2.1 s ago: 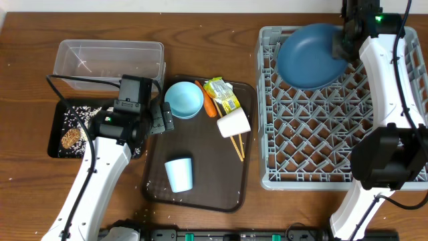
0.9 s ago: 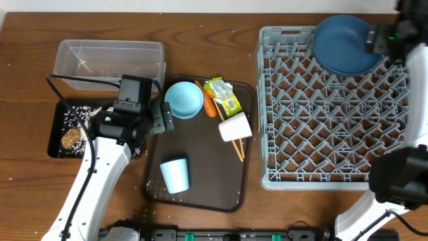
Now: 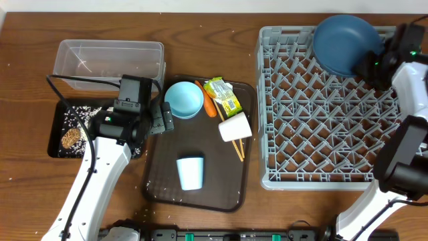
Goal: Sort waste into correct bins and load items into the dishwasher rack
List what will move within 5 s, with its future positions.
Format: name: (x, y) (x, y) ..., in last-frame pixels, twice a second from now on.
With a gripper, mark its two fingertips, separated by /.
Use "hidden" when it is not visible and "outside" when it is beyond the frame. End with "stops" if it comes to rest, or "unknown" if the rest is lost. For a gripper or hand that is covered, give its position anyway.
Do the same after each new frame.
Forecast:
dark blue bowl: (348, 46) (334, 40) (378, 35) (424, 30) (423, 35) (409, 36) (415, 42) (412, 42) (396, 47) (364, 61) (362, 63)
pale pink cup: (235, 127) (235, 127) (235, 127) (235, 127) (235, 127) (235, 127) (235, 127) (235, 127) (234, 127) (230, 124) (228, 121)
light blue cup: (191, 173) (207, 173) (226, 178) (235, 180) (235, 180) (235, 180) (235, 180) (235, 180) (234, 180) (226, 181) (218, 181)
robot's right gripper: (352, 67)/(361, 75) (352, 64)/(352, 64) (408, 54)/(408, 54) outside outside outside outside outside (413, 33)/(413, 33) (352, 35)/(384, 25) (342, 28)/(384, 21)

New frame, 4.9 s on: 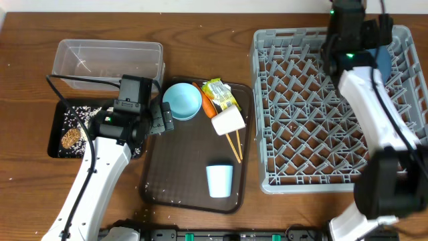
pale pink cup: (228, 120) (229, 123) (230, 125) (230, 124) (230, 123) (227, 123) (223, 126) (212, 131) (212, 131) (213, 130) hidden
light blue cup: (219, 181) (211, 181) (203, 183) (200, 183) (201, 183) (205, 182) (212, 181) (218, 181) (223, 181) stops
robot's left gripper: (132, 121)/(166, 115) (132, 121)/(166, 115) (133, 115)/(166, 108) (167, 96)/(200, 101) (219, 98)/(247, 112) (219, 101)/(247, 114) (211, 115)/(235, 124) (213, 125)/(219, 127) (202, 122)/(217, 128) (206, 123)/(225, 134) (205, 125)/(206, 126)
robot's right gripper: (350, 27)/(390, 20) (280, 48)/(312, 40) (228, 81)/(253, 69) (250, 69)/(276, 64) (289, 60)/(317, 61) (291, 62)/(320, 63) stops

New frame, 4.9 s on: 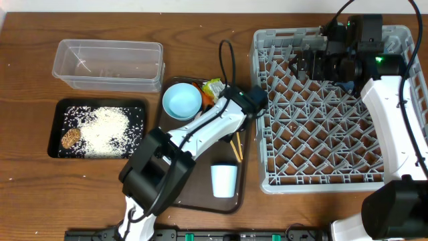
pale pink cup: hidden (218, 133) (209, 105) (204, 78) (213, 74) (216, 72) (221, 72) (227, 71) (235, 70) (253, 67) (272, 63)
light blue cup: (224, 181) (220, 181) (216, 181) (211, 181) (207, 182) (206, 182) (209, 182) (211, 182) (214, 181) stops
robot's left gripper: (204, 126)/(207, 128) (200, 129)/(201, 130) (186, 88)/(187, 88) (198, 78)/(198, 78) (209, 74)/(209, 74) (214, 72)/(214, 73) (218, 74)/(218, 74) (218, 75)/(219, 75) (220, 75)/(221, 76) (219, 75)/(219, 76) (202, 78)/(204, 79)
robot's right gripper: (291, 64)/(321, 65) (291, 64)/(321, 65) (279, 58)/(304, 54) (261, 68)/(269, 50) (231, 83)/(232, 63) (224, 85)/(224, 66) (219, 87)/(218, 74) (220, 85)/(219, 72) (237, 83)/(235, 71) (258, 68)/(260, 59) (272, 66)/(279, 66)

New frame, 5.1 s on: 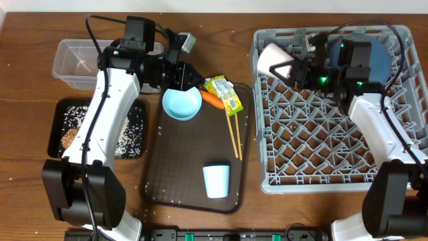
pale pink cup: (276, 62) (311, 48) (328, 45) (319, 50) (311, 53) (311, 51) (309, 52) (308, 54) stops
robot's left gripper: (199, 78)/(201, 78) (191, 78)/(193, 79) (189, 89)/(191, 89) (186, 93)/(188, 93) stops
robot's right gripper: (274, 71)/(283, 73) (306, 55)/(322, 58) (322, 51)/(341, 54) (310, 56)/(327, 59) (305, 58)/(321, 60) (305, 52)/(323, 55) (304, 49)/(324, 52) (303, 49)/(326, 52) (306, 56)/(323, 59) (305, 39)/(327, 43) (302, 46)/(326, 50)

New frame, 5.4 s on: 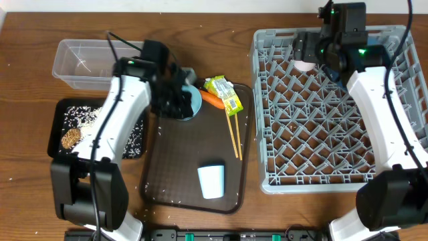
light blue cup: (211, 181) (211, 181) (211, 181) (215, 192) (217, 198) (215, 199) (217, 161) (210, 101) (203, 92) stops
robot's left gripper: (190, 116)/(193, 116) (204, 149)/(217, 157) (208, 164)/(222, 174) (212, 177)/(224, 184) (208, 196)/(221, 200) (222, 199)/(222, 199) (226, 160)/(226, 160) (204, 94)/(204, 94) (201, 90)/(201, 90) stops
robot's right gripper: (295, 44)/(324, 47) (295, 50)/(324, 52) (295, 53)/(324, 56) (295, 55)/(324, 57) (296, 55)/(325, 57) (296, 55)/(325, 57) (283, 54)/(310, 57) (264, 55)/(282, 50) (233, 69)/(242, 55) (224, 85)/(232, 73) (208, 96)/(214, 84)

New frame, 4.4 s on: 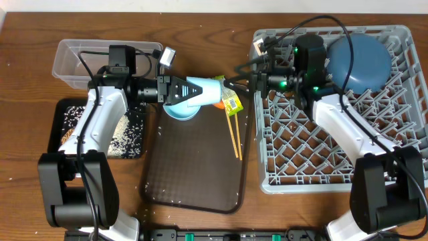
light blue cup: (203, 92) (203, 92) (203, 92) (203, 91) (200, 90) (216, 82) (232, 75) (247, 70) (269, 68) (293, 68) (324, 76)
robot's left gripper: (201, 90)/(201, 90) (201, 90)/(201, 90) (201, 90)/(201, 90) (200, 89)/(200, 89) (201, 90)/(202, 90) (201, 90)/(202, 90) (201, 90)/(202, 90) (191, 92)/(196, 92) (182, 94)/(189, 94) stops
robot's right gripper: (226, 83)/(233, 71) (208, 96)/(214, 83) (207, 97)/(213, 86) (205, 99)/(208, 91) (204, 98)/(208, 89) (222, 86)/(225, 79) (239, 75)/(243, 71) (252, 74)/(258, 72) (263, 63)/(274, 62) (294, 70)/(310, 70) (322, 76)/(340, 76)

